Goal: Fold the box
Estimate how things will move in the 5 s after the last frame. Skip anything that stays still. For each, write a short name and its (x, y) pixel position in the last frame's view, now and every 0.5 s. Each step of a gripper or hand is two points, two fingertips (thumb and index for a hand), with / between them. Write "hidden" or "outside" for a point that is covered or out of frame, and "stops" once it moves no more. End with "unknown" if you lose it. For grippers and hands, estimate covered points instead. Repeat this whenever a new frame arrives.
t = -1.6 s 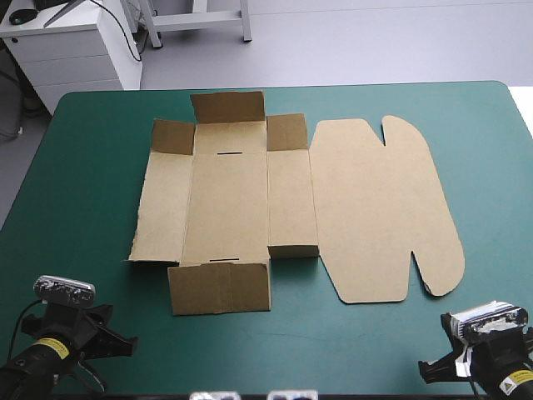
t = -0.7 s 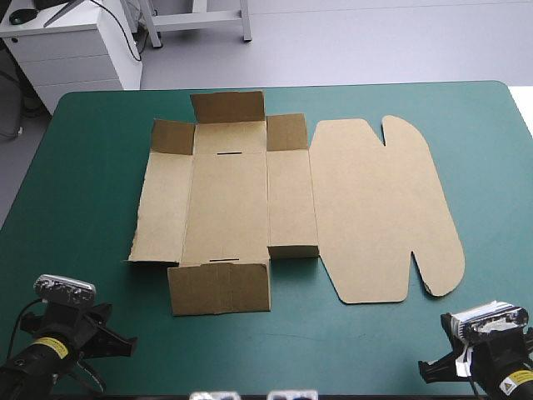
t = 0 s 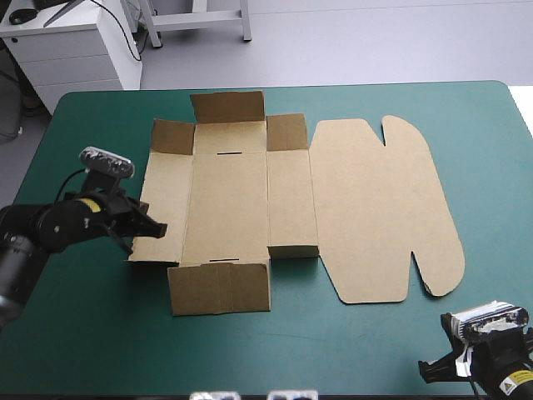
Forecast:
brown cardboard box: (297, 206) (297, 206) (297, 206) (297, 206) (297, 206) (298, 205) (303, 206) (313, 206) (326, 211) (314, 239) (320, 251)
left gripper: (146, 204)/(148, 208) (130, 204)/(132, 211) (115, 204)/(116, 215) (127, 208)/(124, 220) (159, 216)/(149, 224) (170, 214)/(166, 219) (177, 205)/(174, 208) (189, 185)/(185, 187) (218, 140)/(215, 137) (253, 128)/(251, 124) (279, 136)/(279, 131)

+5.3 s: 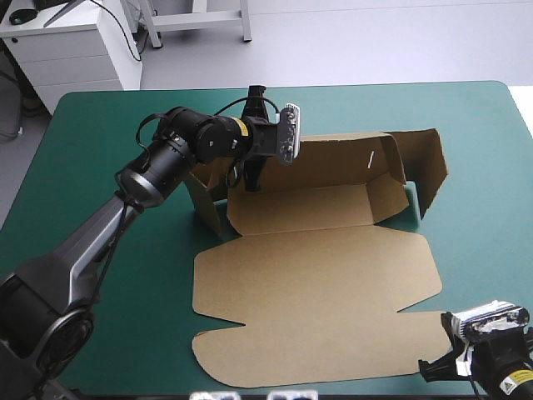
brown cardboard box: (319, 258) (308, 268) (305, 268) (303, 268) (303, 268) (303, 268) (303, 268) (302, 267) (300, 268) (293, 268) (292, 265)
left gripper: (282, 143)/(282, 138) (272, 158)/(272, 152) (275, 158)/(275, 151) (276, 156)/(276, 150) (276, 156)/(276, 149) (275, 155)/(275, 148) (276, 155)/(276, 148) (277, 152)/(277, 146) (278, 154)/(278, 147) (278, 152)/(278, 145) (276, 148)/(275, 141)
right gripper: (441, 316)/(446, 313) (443, 306)/(449, 304) (443, 295)/(449, 292) (445, 222)/(449, 218) (426, 131)/(428, 126) (404, 105)/(405, 102) (375, 138)/(375, 135) (382, 135)/(382, 132) (389, 147)/(389, 144) (395, 159)/(395, 155) (394, 162)/(394, 158)

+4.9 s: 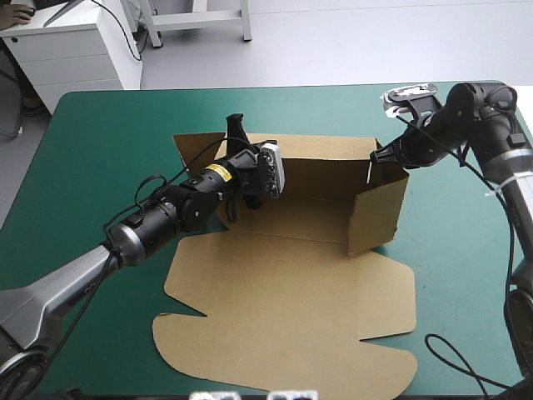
right gripper: (396, 162)/(396, 158) (389, 163)/(389, 159) (382, 160)/(383, 156) (378, 142)/(380, 137) (376, 177)/(376, 173) (387, 162)/(389, 157) (394, 143)/(395, 138) (392, 148)/(393, 143) (391, 153)/(391, 149) (389, 158)/(389, 154) (385, 162)/(385, 158)
hand on the left: (20, 8)/(34, 10) (20, 8)/(34, 12) (19, 8)/(33, 13) (18, 7)/(31, 8) (21, 9)/(37, 12) (16, 9)/(31, 10) (10, 10)/(23, 6) outside outside outside (18, 9)/(33, 11)

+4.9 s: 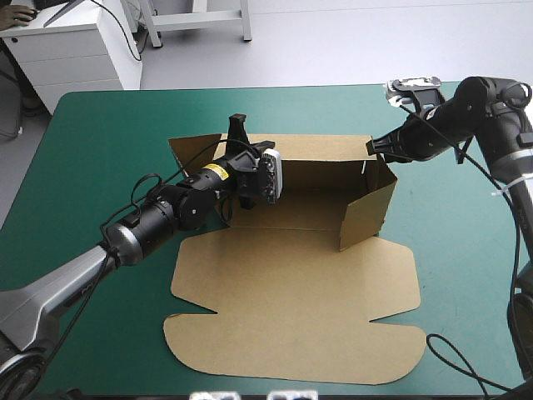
right gripper: (385, 159)/(385, 155) (386, 172)/(386, 168) (388, 185)/(388, 181) (389, 179)/(389, 175) (388, 161)/(389, 156) (406, 120)/(407, 116) (392, 145)/(393, 141) (387, 165)/(387, 161) (378, 186)/(378, 182) (366, 198)/(374, 192) (353, 204)/(374, 195)
hand on the left: (20, 9)/(35, 12) (13, 8)/(27, 8) (7, 6)/(18, 4) (9, 7)/(20, 5) (16, 9)/(29, 10) (17, 11)/(30, 14) (17, 11)/(31, 14) (19, 11)/(32, 14) (19, 11)/(33, 14) outside outside

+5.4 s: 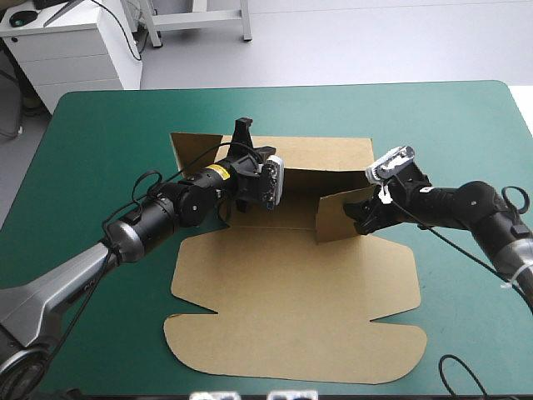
brown cardboard box: (293, 261) (292, 261) (292, 261) (301, 262) (316, 269) (314, 261) (316, 266) (328, 276) (337, 269) (332, 267) (329, 258)
left gripper: (276, 156)/(276, 149) (276, 156)/(276, 149) (274, 165)/(275, 153) (272, 198)/(276, 162) (295, 227)/(301, 184) (267, 167)/(266, 158) (137, 148)/(138, 143) (83, 142)/(85, 138) (88, 142)/(91, 138) stops
right gripper: (343, 208)/(374, 197) (351, 193)/(370, 186) (359, 184)/(368, 180) (362, 180)/(370, 177) (363, 179)/(371, 176) (362, 168)/(370, 164) (363, 172)/(370, 168) (372, 179)/(379, 176) (388, 178)/(394, 175) (377, 166)/(383, 164) (363, 153)/(369, 152)
hand on the left: outside (8, 5)/(23, 1) (9, 6)/(24, 2) (19, 9)/(35, 11) (7, 4)/(21, 1) (6, 4)/(19, 1) (6, 4)/(20, 1) outside outside outside outside

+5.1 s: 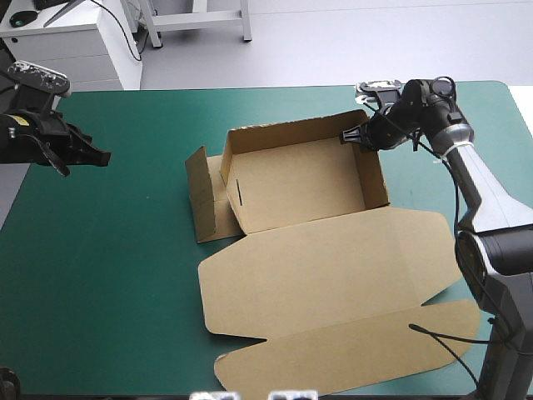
brown cardboard box: (328, 256) (325, 247) (325, 247) (325, 247) (323, 247) (320, 230) (320, 202) (325, 203) (326, 200) (328, 193) (329, 190)
left gripper: (89, 142)/(92, 138) (90, 142)/(92, 138) (96, 160)/(98, 155) (95, 162)/(97, 158) (95, 161)/(96, 157) (95, 161)/(96, 156) (106, 162)/(107, 158) (146, 165)/(147, 161) (176, 165)/(175, 160) (187, 147)/(186, 142) (193, 138)/(192, 132)
right gripper: (361, 151)/(366, 149) (353, 129)/(369, 127) (357, 136)/(374, 134) (355, 162)/(377, 156) (355, 170)/(375, 164) (368, 151)/(375, 149) (387, 122)/(394, 120) (408, 117)/(415, 115) (411, 115)/(418, 113) (414, 110)/(421, 108) (416, 107)/(422, 106)

